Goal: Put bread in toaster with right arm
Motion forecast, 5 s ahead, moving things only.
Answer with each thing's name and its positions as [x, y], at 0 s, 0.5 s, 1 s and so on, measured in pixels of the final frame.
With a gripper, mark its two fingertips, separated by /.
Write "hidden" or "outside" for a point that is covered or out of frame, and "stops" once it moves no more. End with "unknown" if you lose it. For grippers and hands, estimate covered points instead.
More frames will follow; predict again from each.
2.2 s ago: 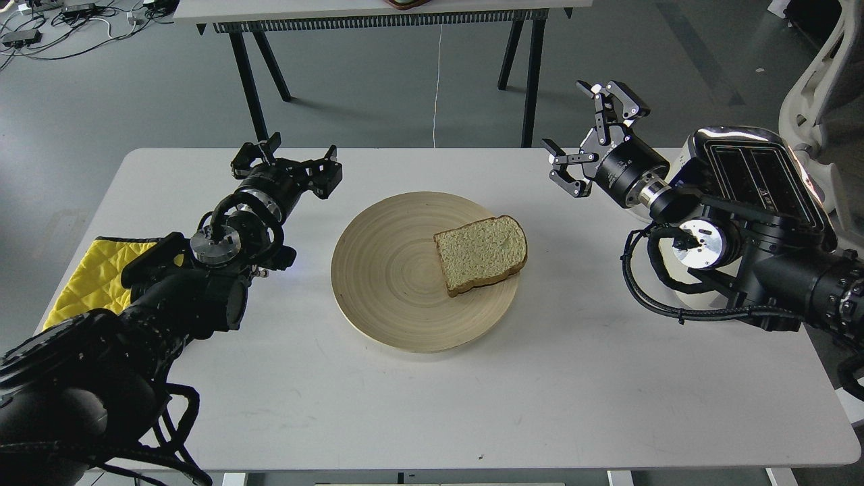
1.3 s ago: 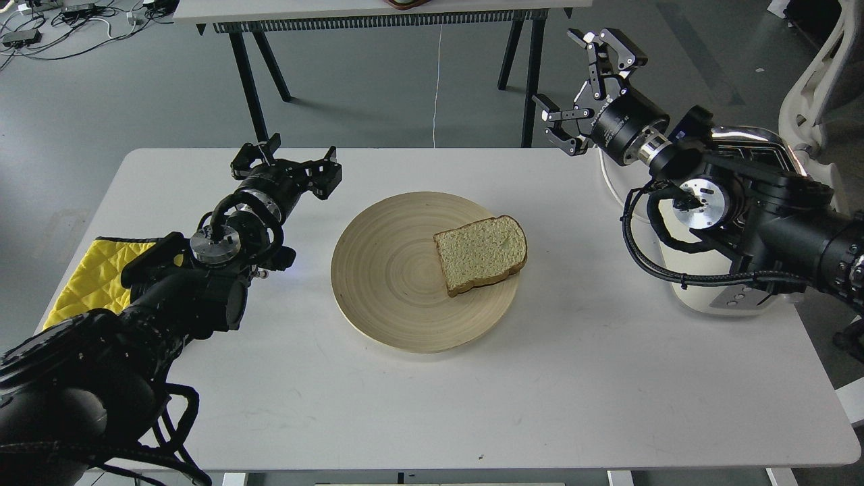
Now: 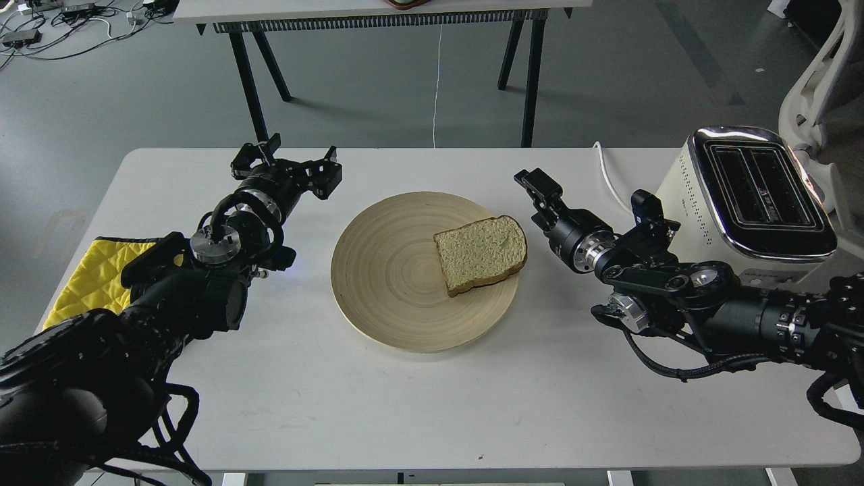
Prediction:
slice of bread: [481, 254] [481, 254] [480, 254] [478, 254] [475, 254] [474, 254] [474, 254] [487, 228] [525, 144] [648, 55] [743, 6]
robot's right gripper: [521, 178]/[536, 215] [515, 205]/[529, 234] [513, 216]/[527, 242] [509, 224]/[520, 242] [510, 227]/[518, 240] [513, 229]/[518, 238] [512, 231]/[516, 238] [516, 228]/[519, 234] [567, 113]/[569, 121] outside outside

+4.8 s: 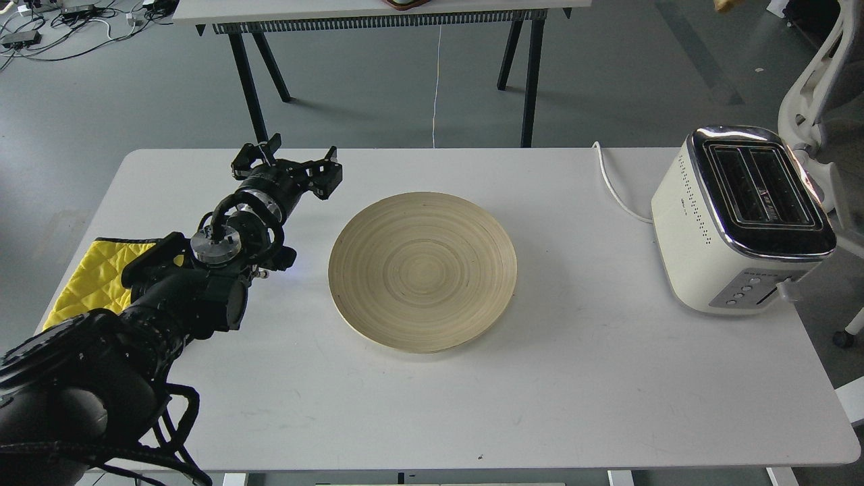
slice of bread: [729, 0] [754, 39] [771, 92] [782, 138] [798, 144] [794, 156] [781, 169] [762, 180] [754, 180] hidden [752, 178]
robot's right gripper: outside outside [861, 56]/outside [833, 94]/[840, 100] [854, 102]/[861, 107] [847, 112]/[854, 117] [824, 130]/[831, 136] [784, 135]/[825, 161] [748, 62]/[783, 100] [572, 51]/[563, 112] [540, 110]/[518, 167]

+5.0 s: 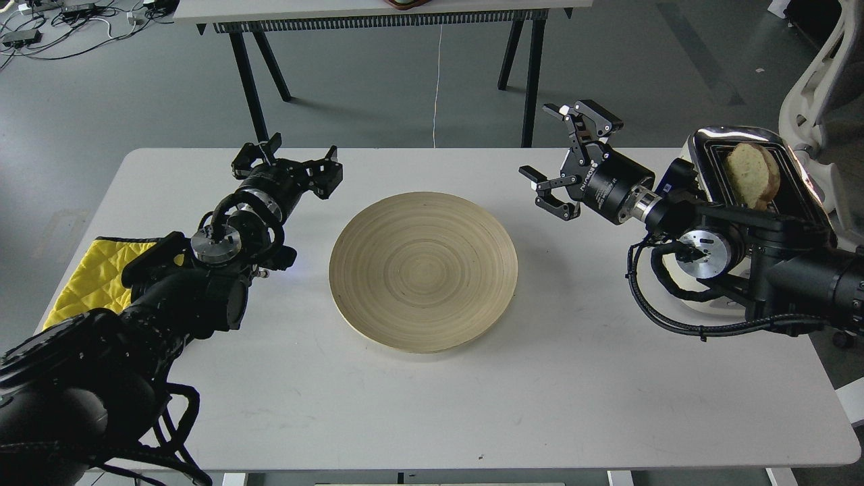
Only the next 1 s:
robot's right gripper: [544, 112]/[523, 169] [566, 128]/[546, 181] [555, 99]/[527, 152]

